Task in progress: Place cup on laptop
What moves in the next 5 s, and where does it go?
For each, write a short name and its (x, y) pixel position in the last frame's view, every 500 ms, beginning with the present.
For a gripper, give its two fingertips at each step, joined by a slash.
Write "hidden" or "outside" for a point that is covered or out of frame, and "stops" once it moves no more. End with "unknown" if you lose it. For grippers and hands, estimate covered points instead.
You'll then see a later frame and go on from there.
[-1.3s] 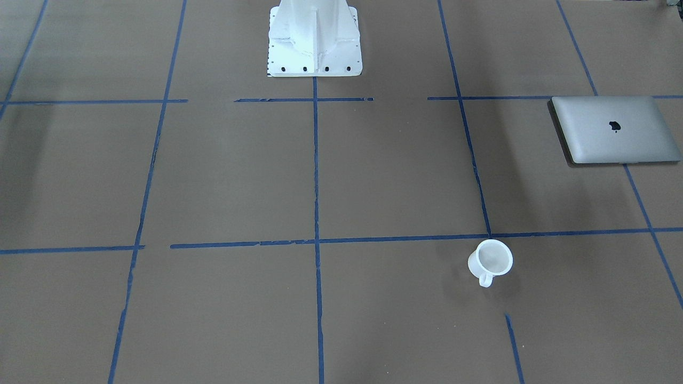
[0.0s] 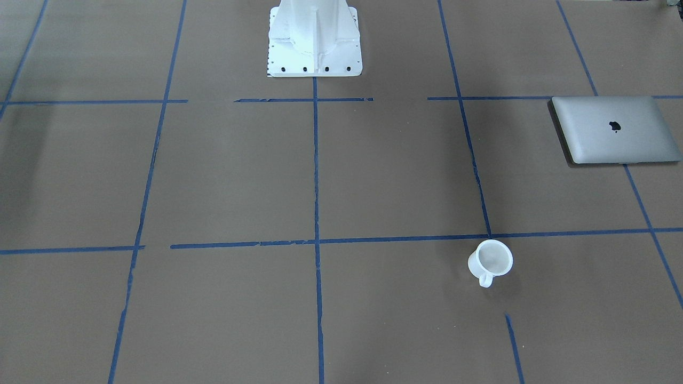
white cup with handle: (490, 261) (490, 261) (490, 261) (490, 261) (488, 259) (484, 255) (507, 237) (564, 199) (620, 162) (651, 119) (646, 114)
robot's left gripper: outside (673, 209)/(625, 194) (583, 255)/(537, 245) (527, 282)/(485, 275) (506, 284)/(467, 278) (491, 281)/(470, 278) (487, 281)/(480, 281) (543, 258)/(535, 257) (632, 188)/(624, 187) (656, 139)/(649, 139) (657, 140)/(651, 139)

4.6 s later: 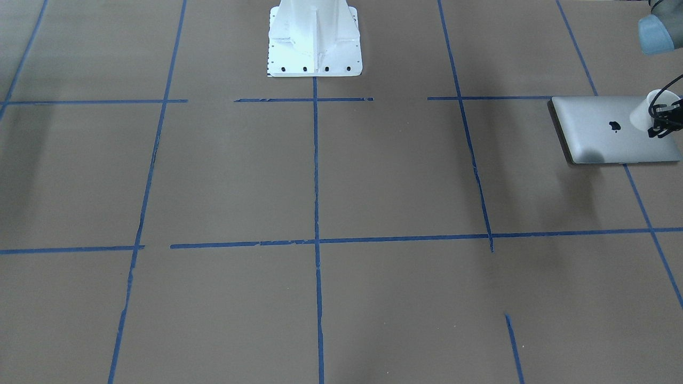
white cup with handle: (654, 111) (645, 115) (635, 120) (630, 122) stops
robot's left gripper: (656, 137)/(650, 136) (657, 140)/(651, 140) (640, 143)/(635, 143) (631, 143)/(624, 143) (645, 140)/(613, 137) outside/(669, 128) outside outside outside outside outside

